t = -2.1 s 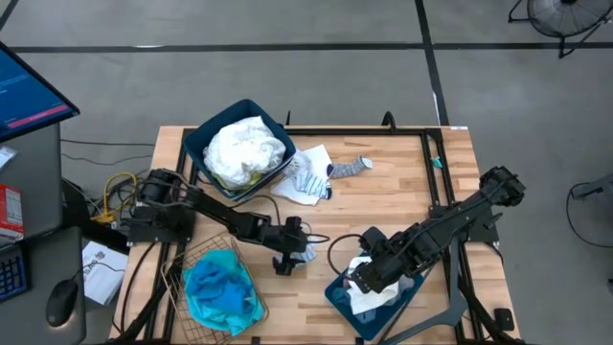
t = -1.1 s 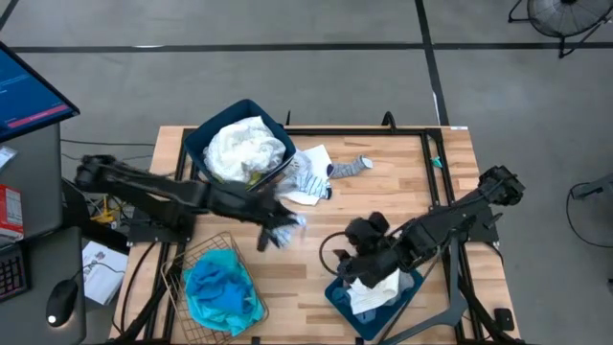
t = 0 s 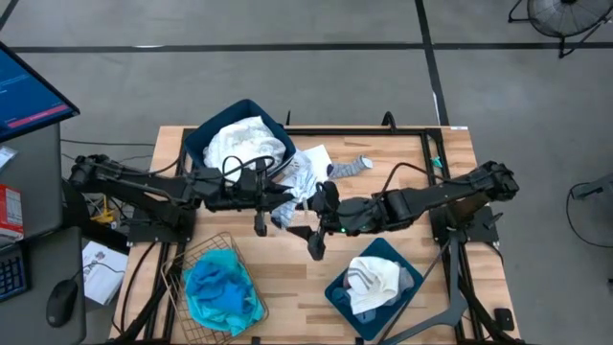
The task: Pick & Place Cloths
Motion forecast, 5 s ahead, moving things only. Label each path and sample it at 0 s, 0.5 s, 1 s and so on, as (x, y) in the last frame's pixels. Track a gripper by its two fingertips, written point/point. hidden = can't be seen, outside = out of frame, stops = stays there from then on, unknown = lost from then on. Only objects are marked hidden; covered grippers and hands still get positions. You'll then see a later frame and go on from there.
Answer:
light blue striped sock: (284, 209) (285, 206) (289, 200) (293, 197) (297, 206) (316, 228) (365, 266) (377, 277) (365, 270) stops
robot's left gripper: (299, 192)/(299, 192) (298, 189)/(298, 189) (298, 191)/(298, 191) (298, 190)/(298, 190) (298, 189)/(298, 191) (303, 216)/(298, 231) (304, 230)/(297, 250) (304, 230)/(297, 249) (304, 230)/(297, 249) (306, 216)/(301, 236) (307, 204)/(304, 223)
robot's right gripper: (287, 228)/(294, 208) (290, 218)/(301, 200) (288, 200)/(300, 185) (292, 192)/(292, 191) (299, 212)/(299, 212) (320, 244)/(320, 244) (368, 278)/(368, 278) (399, 266)/(399, 266) (375, 261)/(375, 261) (377, 265)/(379, 264) (373, 274)/(387, 268)

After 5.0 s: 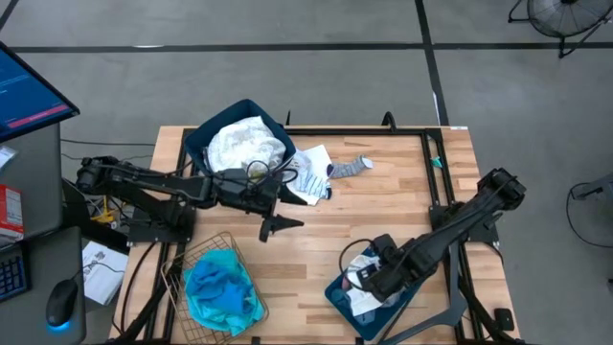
striped sock with navy cuff: (312, 185) (312, 185) (312, 185) (312, 185) (312, 185) (314, 189) (317, 198) (318, 203) (316, 204) stops
white cloth: (303, 174) (303, 174) (303, 174) (303, 174) (303, 174) (303, 174) (305, 174) (305, 181) (304, 200) (302, 219) (301, 228)
gray striped sock: (350, 168) (350, 168) (350, 168) (350, 168) (350, 168) (350, 168) (350, 168) (350, 172) (352, 183) (353, 194) (353, 198)
robot's left gripper: (307, 204)/(304, 223) (307, 205)/(304, 223) (307, 205)/(304, 223) (308, 199)/(306, 219) (319, 189)/(321, 206) (321, 188)/(324, 203) (317, 198)/(319, 207) (321, 229)/(321, 229) (319, 212)/(319, 212) (311, 206)/(311, 206) (311, 205)/(311, 205)
robot's right gripper: (373, 274)/(387, 268) (364, 271)/(364, 271) (363, 285)/(365, 284) (358, 280)/(367, 274) (356, 279)/(366, 273) (357, 284)/(365, 279) (358, 285)/(365, 280) (354, 286)/(360, 282) (337, 281)/(341, 275) (325, 247)/(330, 238) (314, 237)/(326, 219)

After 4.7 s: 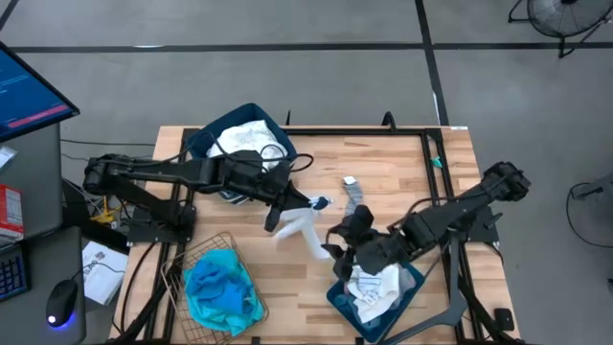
striped sock with navy cuff: (313, 205) (314, 205) (314, 205) (313, 212) (312, 223) stops
white cloth: (302, 227) (301, 228) (300, 230) (324, 239) (364, 253) (378, 265) (374, 265) (375, 274) (376, 282) stops
robot's left gripper: (311, 206)/(311, 206) (312, 204)/(312, 204) (312, 204)/(312, 204) (311, 201)/(310, 209) (310, 192)/(310, 203) stops
robot's right gripper: (322, 245)/(328, 231) (309, 236)/(320, 219) (308, 224)/(308, 224) (327, 245)/(327, 245) (371, 254)/(371, 254) (395, 276)/(395, 276) (376, 263)/(376, 263) (378, 277)/(378, 277) (384, 286)/(386, 285) (375, 288)/(386, 280) (373, 279)/(378, 275)

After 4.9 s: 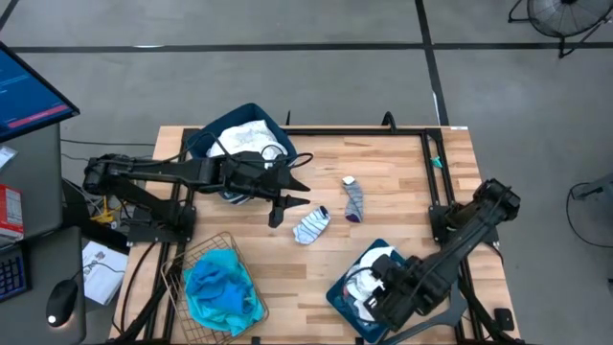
robot's right gripper: (378, 292)/(387, 284) (372, 266)/(372, 266) (373, 265)/(373, 265) (376, 266)/(376, 266) (380, 286)/(380, 286) (372, 288)/(372, 288) (383, 260)/(383, 260) (370, 255)/(370, 255) (374, 264)/(374, 264) (388, 252)/(388, 252) (376, 256)/(376, 256)

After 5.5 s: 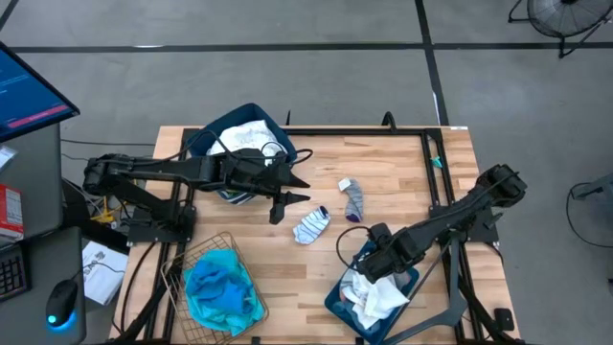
white cloth: (373, 291) (373, 291) (373, 292) (373, 293) (369, 290) (362, 283) (357, 277) stops
robot's left gripper: (310, 189)/(310, 199) (310, 189)/(310, 199) (310, 189)/(310, 199) (310, 189)/(310, 199) (310, 189)/(310, 199) (310, 189)/(310, 199) (310, 189)/(310, 199) (319, 192)/(318, 211) (323, 207)/(324, 224) (324, 209)/(325, 226) (324, 213)/(325, 230)
robot's right gripper: (375, 256)/(375, 256) (372, 249)/(372, 249) (377, 264)/(377, 264) (378, 264)/(378, 264) (389, 289)/(389, 289) (379, 291)/(379, 291) (376, 286)/(376, 286) (365, 264)/(370, 261) stops

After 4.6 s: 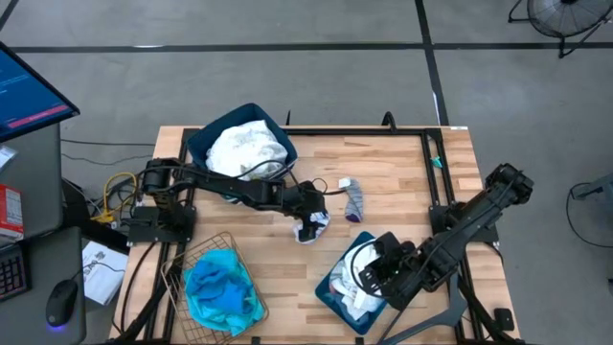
white cloth: (357, 278) (357, 278) (357, 278) (358, 277) (359, 270) (345, 244) (311, 206) (276, 168) (263, 152) stops
robot's left gripper: (323, 209)/(325, 226) (324, 213)/(325, 230) (314, 182)/(315, 200) (267, 146)/(269, 165) (268, 147)/(270, 166) (263, 144)/(266, 163) (235, 133)/(237, 151) (219, 126)/(222, 144) (221, 129)/(224, 146) (225, 132)/(230, 149) (265, 153)/(270, 167)
robot's right gripper: (365, 268)/(372, 264) (366, 267)/(373, 263) (368, 267)/(376, 264) (360, 269)/(372, 264) (357, 276)/(359, 276) (354, 223)/(354, 223) (308, 148)/(308, 148) (265, 131)/(265, 131) (251, 146)/(253, 144) (258, 132)/(264, 115) (303, 132)/(311, 116)

